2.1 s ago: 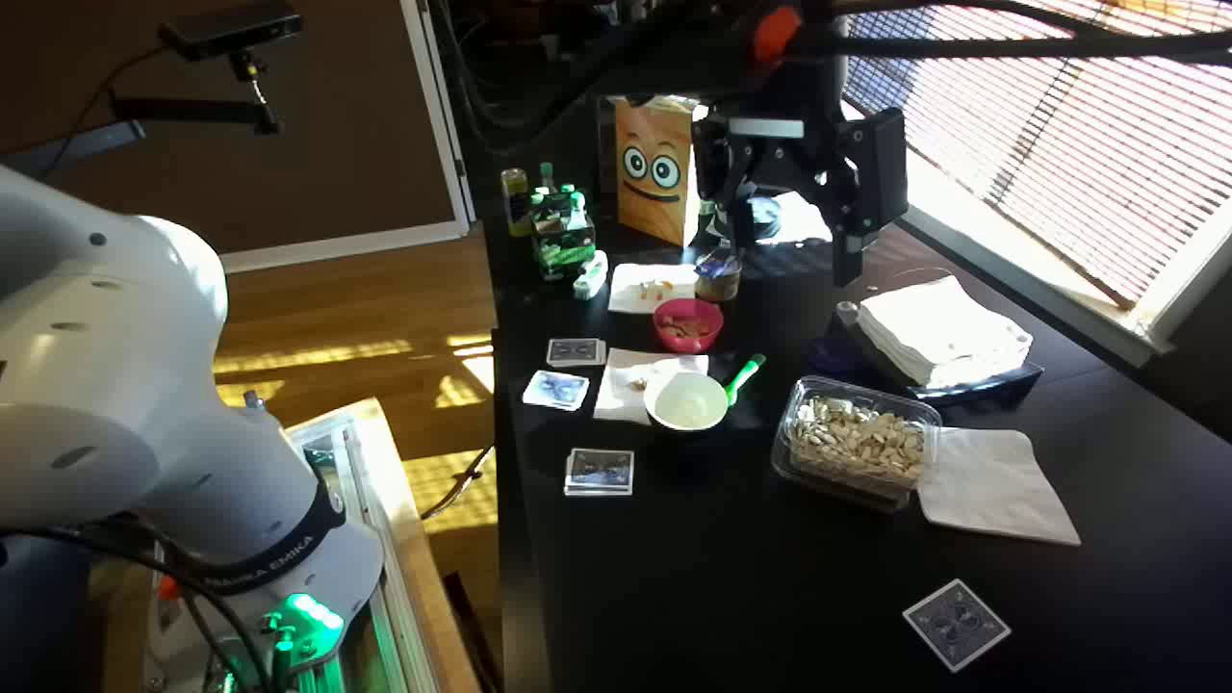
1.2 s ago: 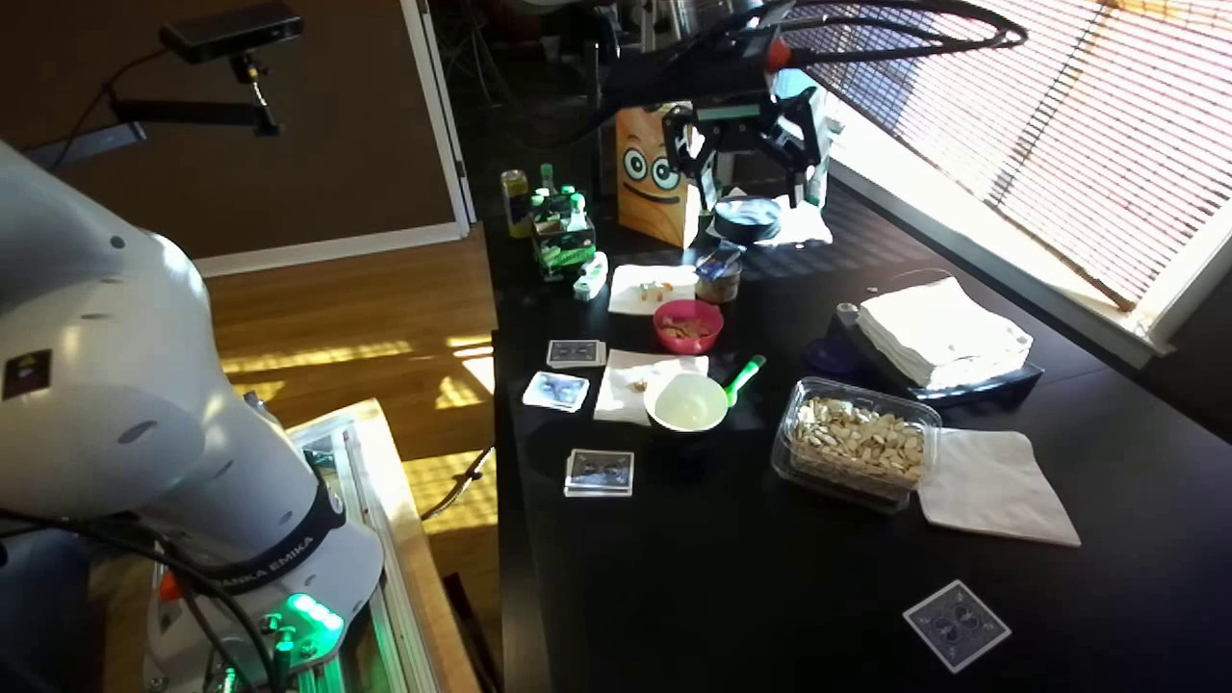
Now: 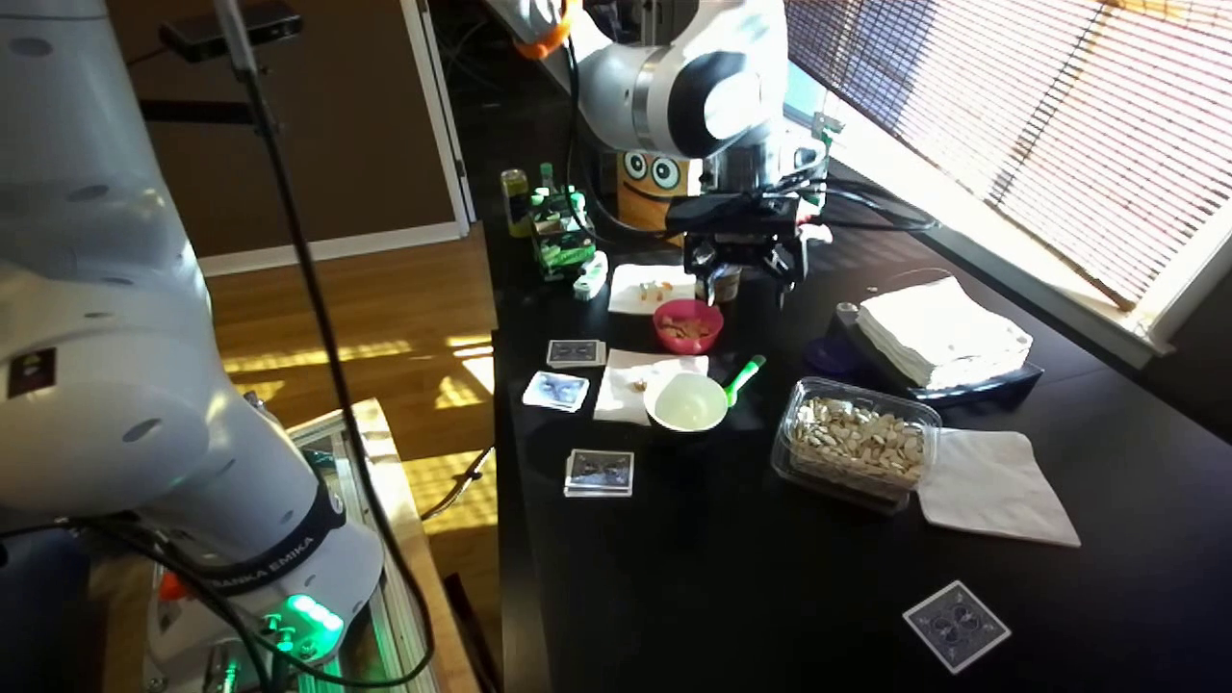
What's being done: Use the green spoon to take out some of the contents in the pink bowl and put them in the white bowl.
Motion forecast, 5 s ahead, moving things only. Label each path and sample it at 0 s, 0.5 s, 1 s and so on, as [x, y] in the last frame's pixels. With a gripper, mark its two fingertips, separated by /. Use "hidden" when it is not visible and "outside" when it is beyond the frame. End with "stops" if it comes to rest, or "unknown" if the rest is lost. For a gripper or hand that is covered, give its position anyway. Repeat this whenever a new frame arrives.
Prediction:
green spoon: [741, 381] [741, 381] [741, 381] [741, 381] [741, 381] [741, 381] [739, 380] [734, 364] [729, 338] [724, 313] [694, 285]
gripper: [779, 306]/[715, 301] [752, 342]/[697, 333] [753, 354]/[698, 344] [758, 366]/[705, 354] [759, 382]/[707, 366] [758, 383]/[712, 369] [749, 383]/[727, 376] [745, 381]/[735, 378] [756, 384]/[746, 380] [757, 319]/[747, 315] [701, 263]/[692, 259]

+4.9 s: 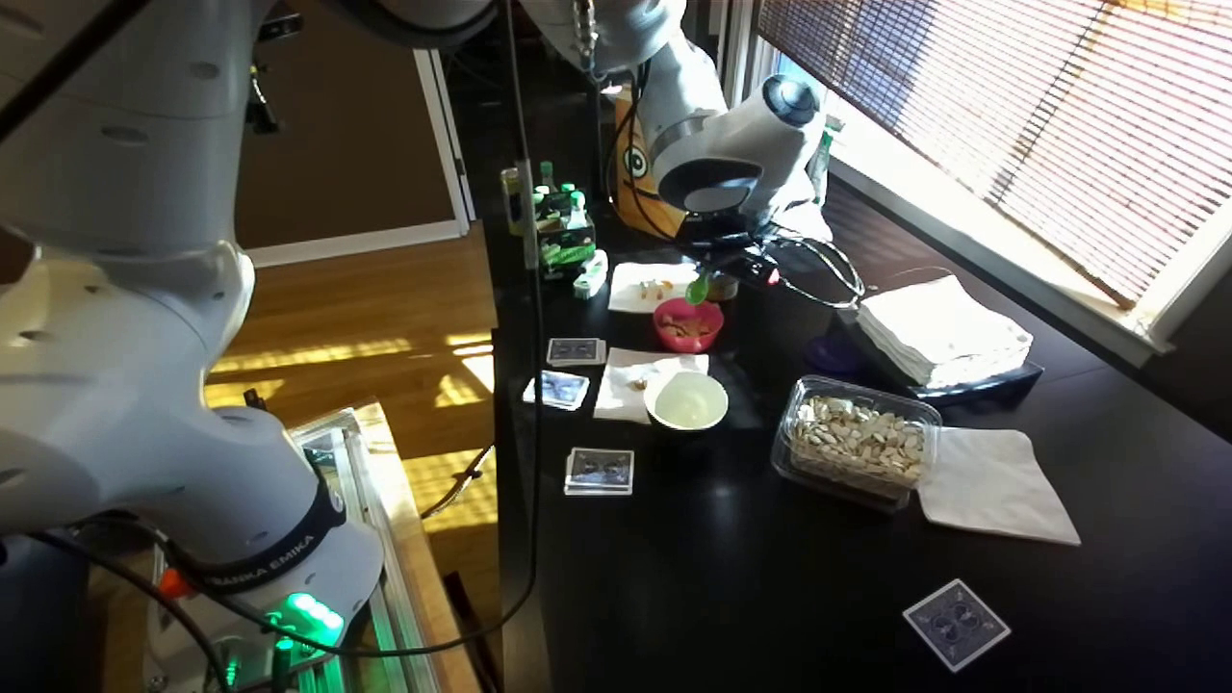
green spoon: [701, 287] [677, 281] [670, 287] hidden hidden hidden hidden hidden hidden hidden [693, 316]
gripper: [715, 271]/[706, 267] [691, 264]/[682, 261] [682, 263]/[674, 260] [687, 265]/[678, 263] [690, 266]/[681, 265] [692, 275]/[684, 275] [696, 281]/[687, 281] [692, 278]/[683, 278] [695, 282]/[686, 282] [700, 287]/[691, 286] [700, 291]/[691, 290]

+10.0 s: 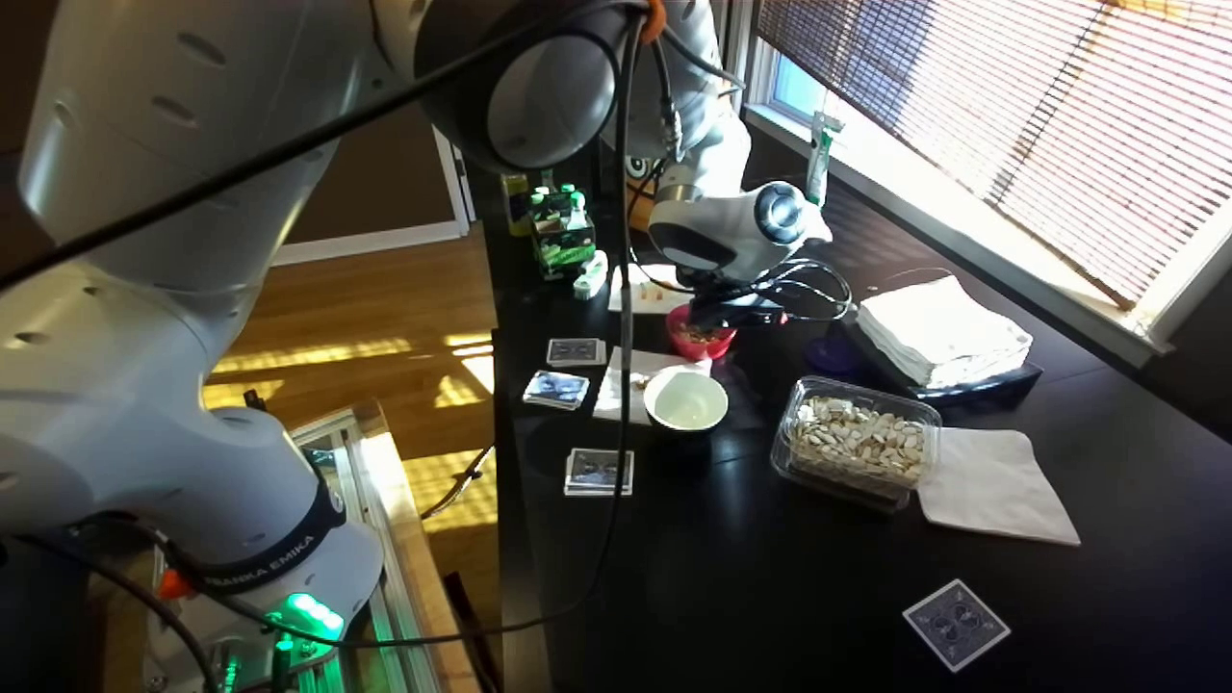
green spoon: [706, 321] hidden hidden hidden [716, 325] [718, 321] [723, 322] [727, 324] stops
gripper: [706, 291]/[697, 290] [709, 298]/[700, 297] [707, 298]/[698, 298] [707, 296]/[698, 296] [714, 300]/[705, 300] [715, 299]/[706, 300] [718, 300]/[709, 301] [721, 304]/[711, 305] [723, 306]/[714, 306] [729, 299]/[720, 299] [743, 296]/[733, 295]

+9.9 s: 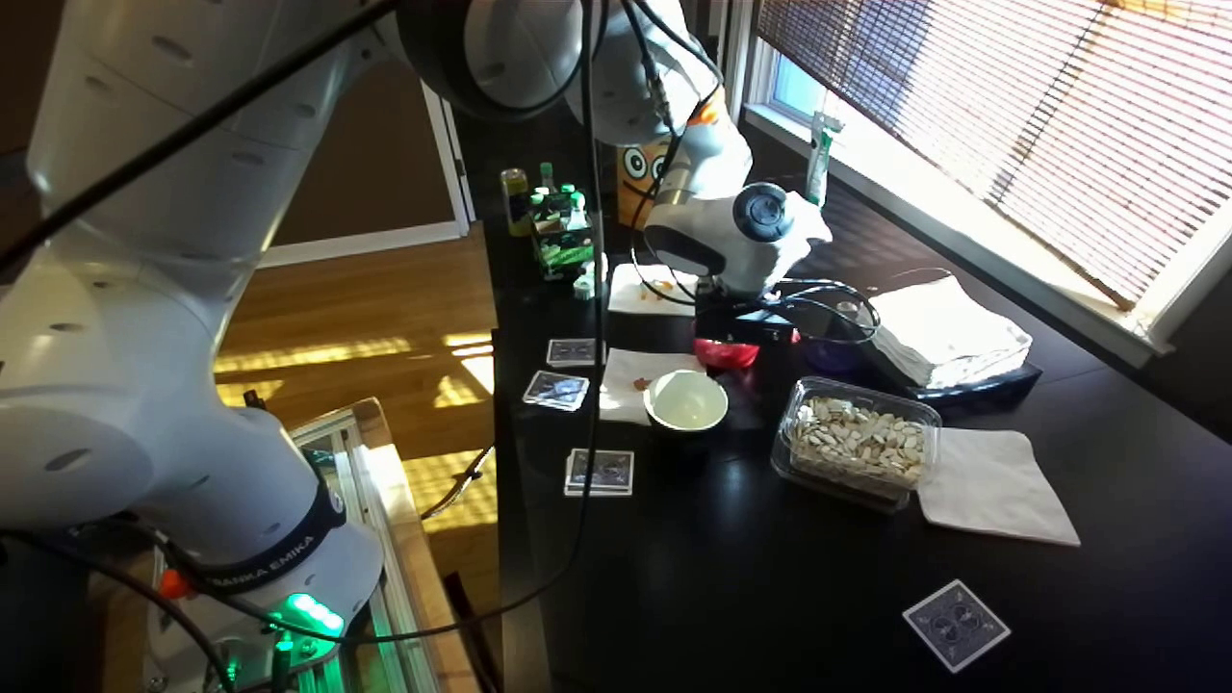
gripper: [737, 316]/[728, 315] [741, 318]/[732, 316] [741, 317]/[732, 315] [737, 318]/[728, 316] [733, 310]/[724, 307] [739, 312]/[730, 308] [759, 307]/[750, 303] [756, 316]/[746, 311] [755, 317]/[746, 312] [756, 319]/[747, 313] [739, 311]/[729, 306]

